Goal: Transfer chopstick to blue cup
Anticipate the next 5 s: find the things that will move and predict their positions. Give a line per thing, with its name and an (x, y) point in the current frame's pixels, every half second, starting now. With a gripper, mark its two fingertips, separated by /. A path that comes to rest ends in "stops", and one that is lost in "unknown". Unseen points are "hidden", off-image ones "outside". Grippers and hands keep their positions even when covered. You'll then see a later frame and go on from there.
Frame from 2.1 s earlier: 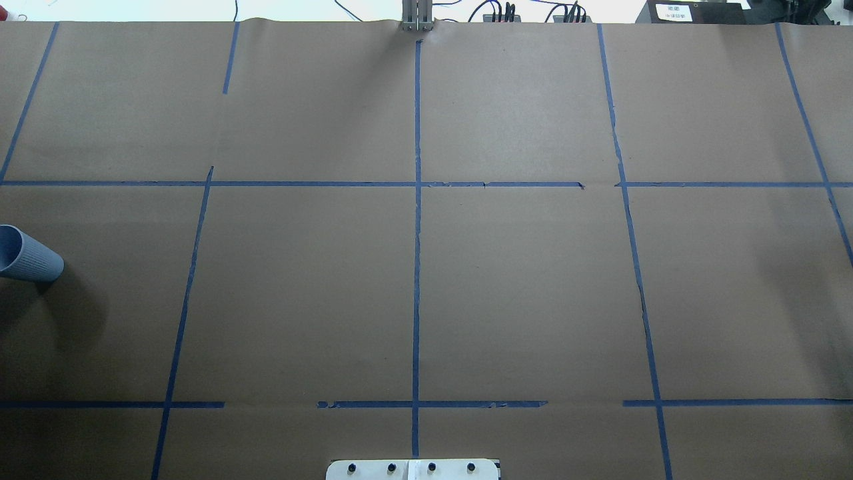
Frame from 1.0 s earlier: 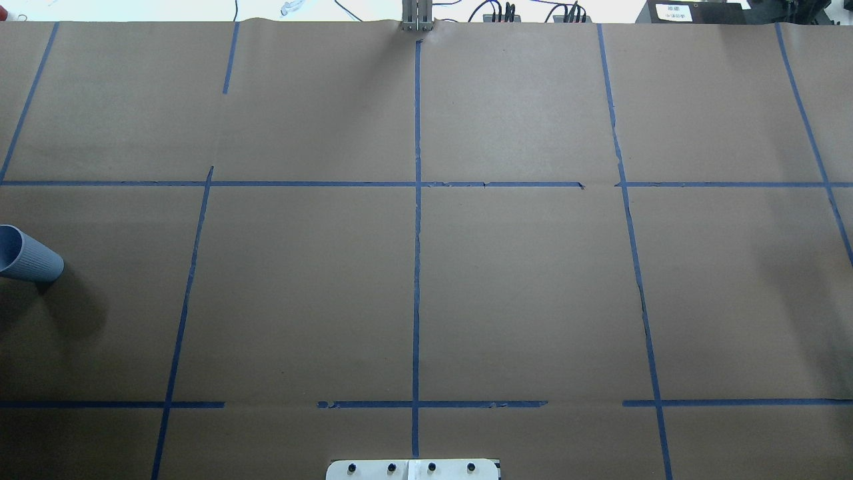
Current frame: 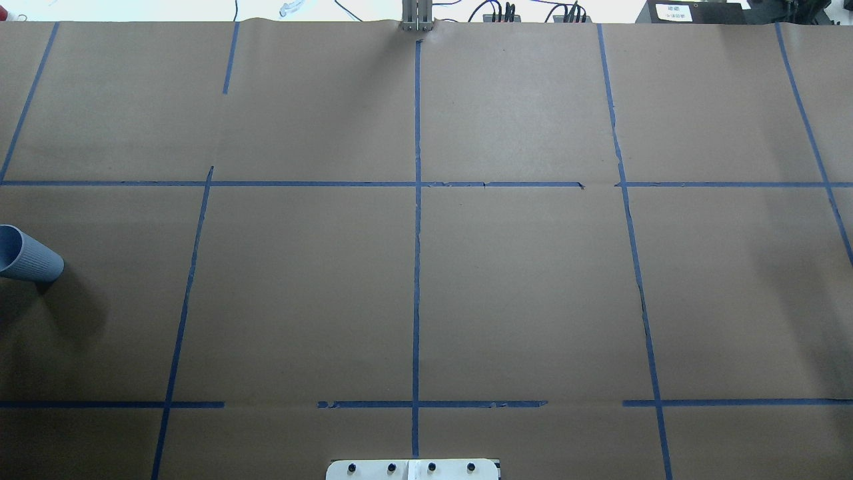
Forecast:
blue ribbed cup: (25, 253) (25, 253) (25, 253) (25, 253) (25, 253) (25, 255) (25, 257) (38, 238) (108, 226) (226, 237) (344, 247)
robot's left gripper: outside outside outside/(2, 247) outside/(13, 257) outside/(16, 264) (1, 263)/(15, 266) (4, 264)/(14, 265) (22, 250)/(24, 251) (91, 206)/(94, 206) (268, 246)/(270, 246) (371, 262)/(373, 261)

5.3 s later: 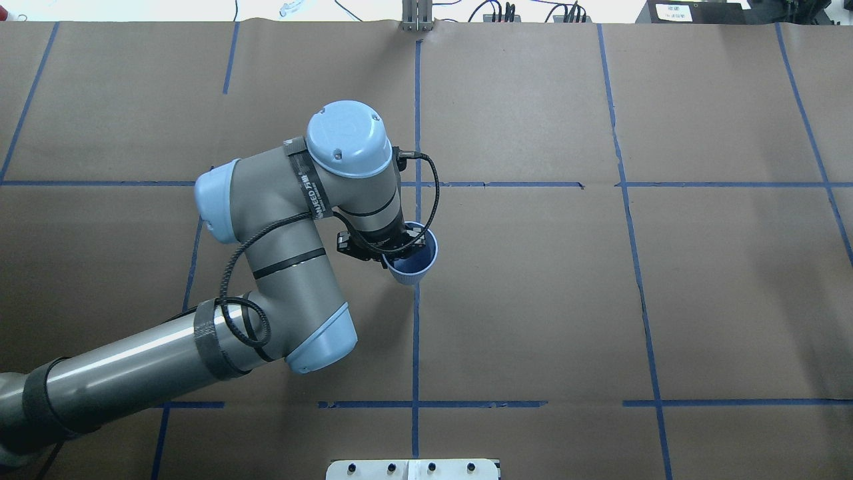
blue ribbed cup: (411, 253) (418, 262) stops
robot's left gripper: (387, 263)/(390, 262) (397, 272)/(400, 272) (401, 275)/(403, 275) (396, 276)/(407, 276) (370, 265)/(420, 263) (305, 252)/(366, 249) (200, 239)/(263, 241) (175, 236)/(238, 240) stops

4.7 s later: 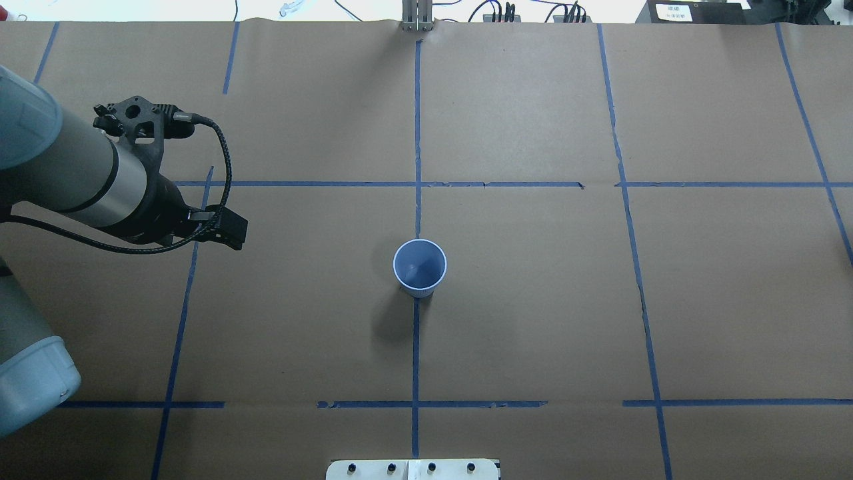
pink chopstick: hidden hidden hidden hidden hidden hidden (797, 170) (631, 171) (490, 215) (448, 241) (435, 246)
robot's right gripper: outside outside outside outside outside outside outside (660, 180)/(664, 182) (504, 225)/(507, 227) (465, 250)/(469, 251) (446, 246)/(449, 248)

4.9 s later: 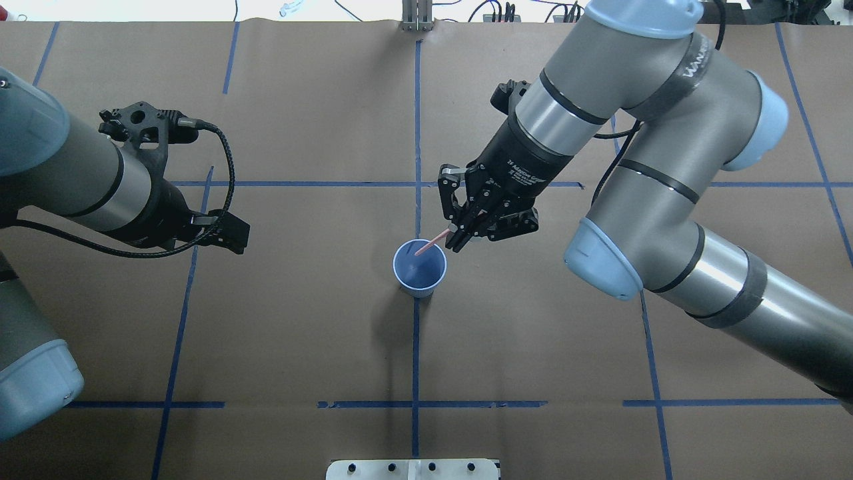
pink chopstick: (435, 241) (438, 259) (445, 272) stops
robot's left gripper: (177, 242)/(240, 246) (178, 242)/(241, 245) (163, 241)/(226, 246) (92, 213)/(153, 230) outside/(57, 200) outside outside outside outside outside outside
robot's right gripper: (450, 245)/(453, 247) (435, 249)/(451, 257) (467, 216)/(524, 246) (658, 177)/(709, 207) (815, 185)/outside outside outside outside outside stops

